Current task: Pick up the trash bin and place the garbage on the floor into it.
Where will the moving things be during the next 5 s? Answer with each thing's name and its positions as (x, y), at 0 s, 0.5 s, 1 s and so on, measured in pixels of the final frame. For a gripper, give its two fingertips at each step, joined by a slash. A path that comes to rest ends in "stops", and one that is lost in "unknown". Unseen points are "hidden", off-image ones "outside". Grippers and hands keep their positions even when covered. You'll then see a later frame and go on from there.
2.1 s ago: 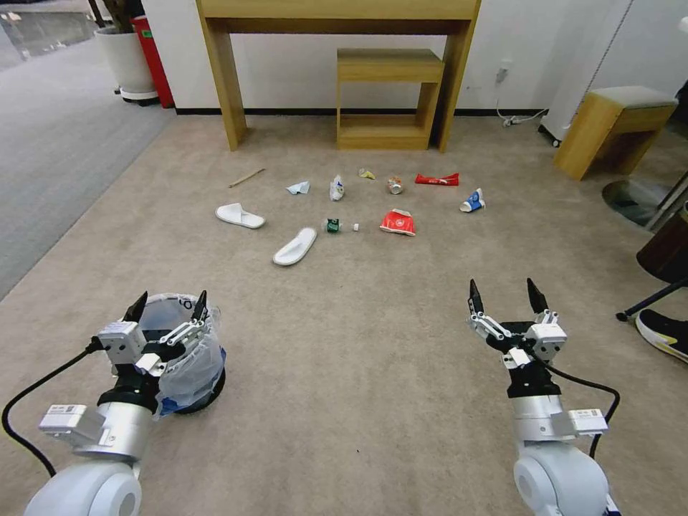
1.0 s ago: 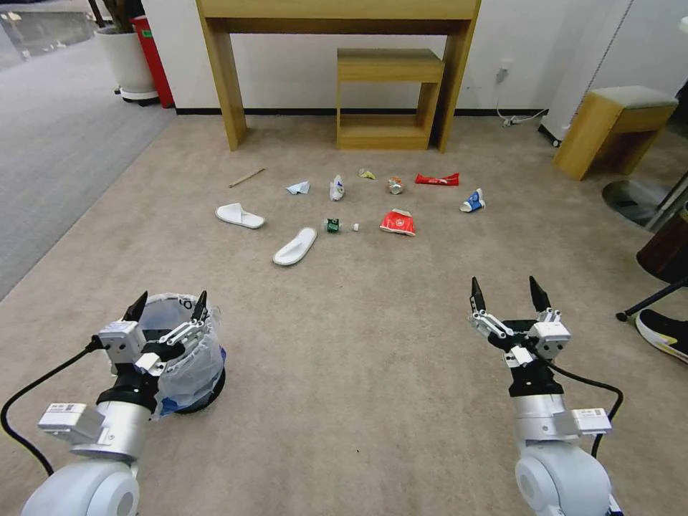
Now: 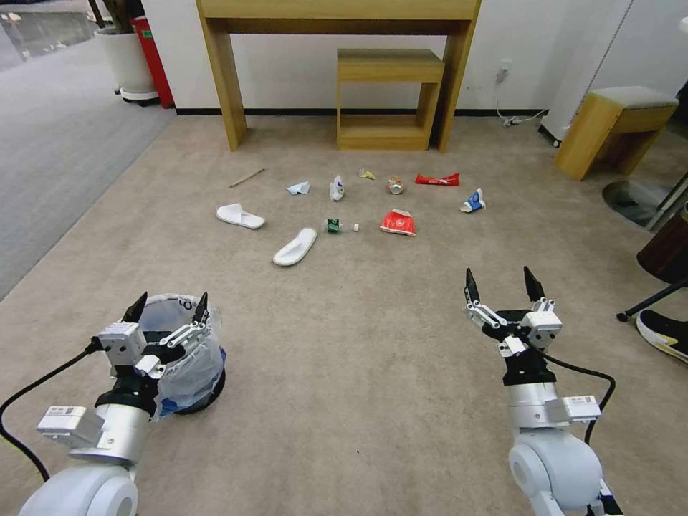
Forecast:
trash bin with plastic liner: (175, 353) (204, 361) (233, 370) (245, 373) (244, 373) (243, 373) (243, 373) (243, 373) (243, 373) (242, 373) (232, 371)
white slipper: (296, 247) (315, 250) (335, 253) (343, 254) stops
white slipper: (240, 216) (257, 218) (275, 221) (281, 221) stops
robot's left gripper: (151, 299)/(209, 298) (155, 301)/(213, 301) (157, 301)/(214, 301) (162, 306)/(218, 309) (157, 328)/(208, 323) (154, 346)/(202, 345) (159, 349)/(206, 348) (156, 355)/(202, 354) (164, 358)/(208, 357) (178, 362)/(205, 360) (186, 364)/(190, 364)
robot's right gripper: (525, 271)/(468, 273) (520, 277)/(463, 281) (520, 277)/(463, 281) (523, 274)/(466, 277) (519, 276)/(462, 280) (506, 276)/(452, 282) (504, 280)/(450, 285) (496, 280)/(442, 286) (491, 283)/(439, 289) stops

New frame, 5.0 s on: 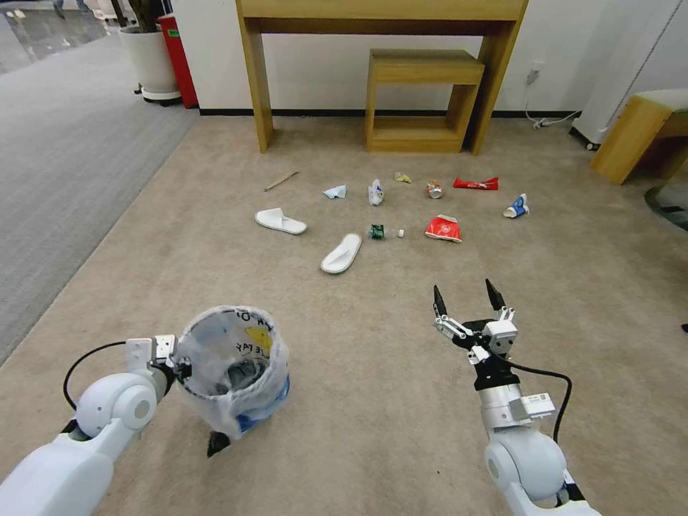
trash bin with plastic liner: (232, 371) (225, 375) (233, 369) (220, 369) (217, 371) (214, 372) (214, 376) (216, 379) (218, 381) stops
white slipper: (342, 254) (342, 254) (342, 254) (345, 254) (359, 254) (373, 255) (396, 255) (415, 259) (419, 278) (429, 323) (444, 386)
white slipper: (281, 221) (281, 221) (281, 221) (283, 222) (296, 222) (309, 222) (329, 223) (345, 226) (345, 241) (345, 277) (347, 323)
robot's left gripper: (186, 364)/(190, 364) (179, 354)/(179, 354) (182, 371)/(182, 371) (160, 373)/(161, 373) (156, 376)/(156, 376) (159, 377)/(159, 377) (158, 379)/(158, 379) (162, 380)/(162, 379) (163, 381)/(163, 380) stops
robot's right gripper: (487, 283)/(436, 289) (487, 282)/(435, 289) (508, 288)/(455, 288) (518, 290)/(464, 288) (521, 291)/(466, 289) (523, 289)/(467, 288) (521, 290)/(465, 289) (524, 290)/(468, 289) stops

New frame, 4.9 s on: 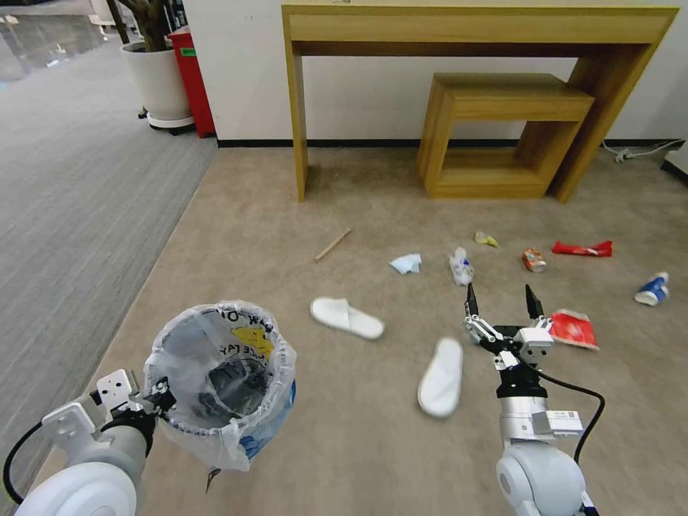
trash bin with plastic liner: (221, 382) (223, 384) (225, 386) (227, 389) (229, 392) (229, 392) (230, 394) (230, 396) (241, 400) (266, 407) (289, 413)
white slipper: (442, 378) (451, 414) (457, 435) (457, 435) (457, 435) (457, 435) (456, 435) (456, 435) (438, 391) (393, 287) (312, 268)
white slipper: (346, 318) (348, 344) (349, 360) stops
robot's left gripper: (166, 381)/(167, 381) (168, 382)/(169, 382) (168, 385)/(168, 384) (169, 389)/(169, 389) (173, 390)/(173, 390) (173, 392)/(173, 391) (176, 392)/(176, 391) (176, 393)/(176, 393) (180, 394)/(180, 394) (213, 399)/(213, 398) (236, 401)/(236, 401)
robot's right gripper: (527, 289)/(470, 287) (530, 287)/(473, 284) (528, 303)/(475, 295) (503, 369)/(457, 353) (487, 421)/(444, 409) (479, 438)/(437, 427) (474, 445)/(444, 434) (464, 437)/(453, 434) (454, 405)/(454, 405) (407, 272)/(407, 272) (316, 282)/(316, 283)

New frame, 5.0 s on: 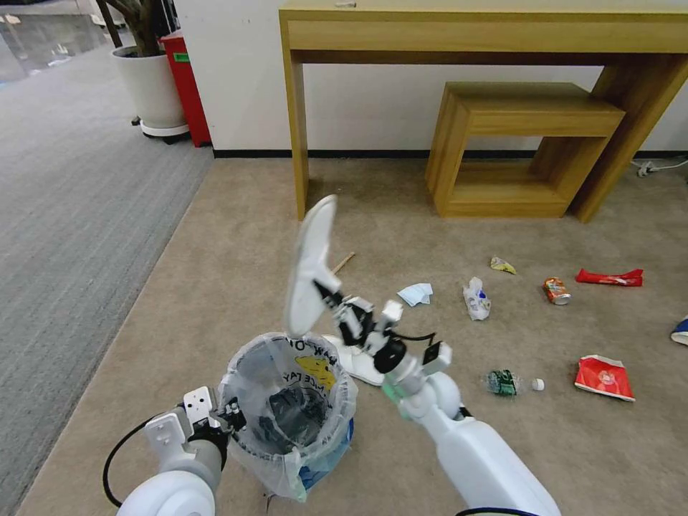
trash bin with plastic liner: (289, 413) (289, 412) (285, 418) (288, 416) (271, 396) (261, 387) (224, 382) (194, 379) (182, 379) (183, 379) (187, 380)
white slipper: (312, 268) (264, 315) (241, 343) (271, 406) (262, 399) (252, 390) (216, 388) (188, 388) stops
white slipper: (349, 360) (349, 360) (349, 360) (349, 360) (349, 360) (349, 360) (349, 360) (349, 360) (349, 361) (350, 385) (351, 414)
robot's left gripper: (236, 401)/(236, 401) (236, 399)/(237, 399) (233, 401)/(233, 401) (236, 402)/(236, 402) (215, 383)/(215, 383) (206, 377)/(206, 377) (192, 376)/(192, 376) (122, 381)/(122, 380) (123, 381)/(123, 381) (132, 379)/(133, 379) (134, 381)/(134, 381)
robot's right gripper: (316, 282)/(316, 283) (273, 329)/(273, 329) (262, 339)/(256, 350) (285, 321)/(265, 355) (396, 260)/(355, 273) (481, 277)/(434, 279) (487, 285)/(438, 288) (533, 279)/(482, 277) (530, 283)/(480, 280) stops

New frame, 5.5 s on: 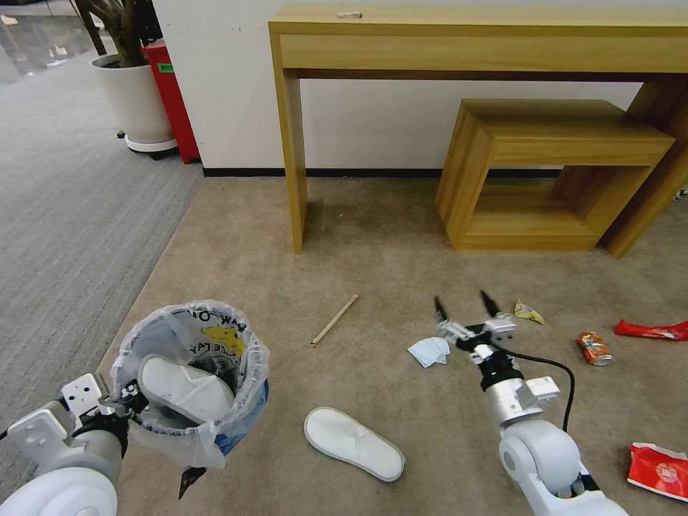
trash bin with plastic liner: (191, 382) (197, 384) (199, 387) (202, 390) (209, 390) (214, 391) (223, 393) (232, 395) (242, 399) (252, 401) (252, 401)
white slipper: (187, 390) (191, 393) (193, 396) (195, 398) (202, 397) (206, 398) (214, 400) (222, 402) (233, 403) (244, 406) (243, 409)
white slipper: (353, 443) (353, 443) (353, 443) (353, 443) (353, 443) (347, 424) (332, 377) (316, 330) (256, 327) (227, 338) (252, 390)
robot's left gripper: (135, 383)/(136, 383) (144, 386)/(144, 386) (144, 389)/(145, 389) (149, 390)/(150, 390) (156, 388)/(156, 388) (156, 389)/(156, 389) (161, 388)/(161, 388) (179, 392)/(179, 392) (189, 391)/(189, 391) (199, 392)/(199, 392) (200, 393)/(200, 393)
robot's right gripper: (480, 294)/(435, 300) (409, 334)/(378, 360) (372, 384)/(352, 417) (345, 401)/(326, 436) (343, 413)/(330, 437) (343, 425)/(340, 431) (341, 397)/(341, 397) (322, 312)/(322, 313) (252, 309)/(251, 309) (229, 328)/(229, 329) (255, 315)/(244, 343)

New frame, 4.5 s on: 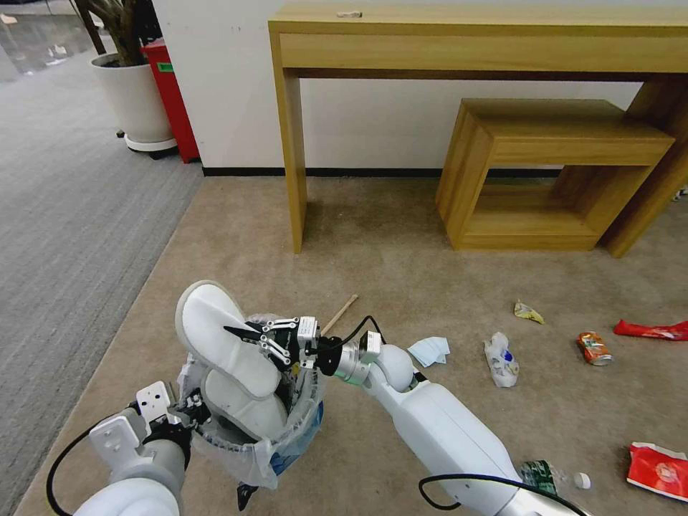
trash bin with plastic liner: (252, 401) (252, 401) (243, 394) (224, 384) (214, 385) (213, 386) (213, 386) (215, 387) stops
white slipper: (244, 406) (243, 409) (232, 404) (212, 394) (203, 394) (201, 395) (202, 395) (204, 395) stops
white slipper: (227, 338) (252, 390) (243, 385) (225, 376) (216, 376) (214, 378) (215, 378) (218, 379) stops
robot's left gripper: (199, 392)/(199, 392) (200, 393)/(200, 393) (187, 389)/(188, 389) (163, 378)/(163, 378) (152, 378)/(152, 378) (158, 383)/(158, 383) (156, 381)/(156, 381) (158, 382)/(159, 382) (163, 384)/(163, 384) stops
robot's right gripper: (229, 328)/(229, 329) (255, 315)/(244, 343) (341, 255)/(313, 289) (446, 253)/(405, 275) (507, 258)/(458, 266) (515, 267)/(466, 274) (510, 267)/(461, 274) (506, 267)/(459, 273) (501, 266)/(455, 273) (503, 267)/(456, 272) (486, 275)/(442, 273)

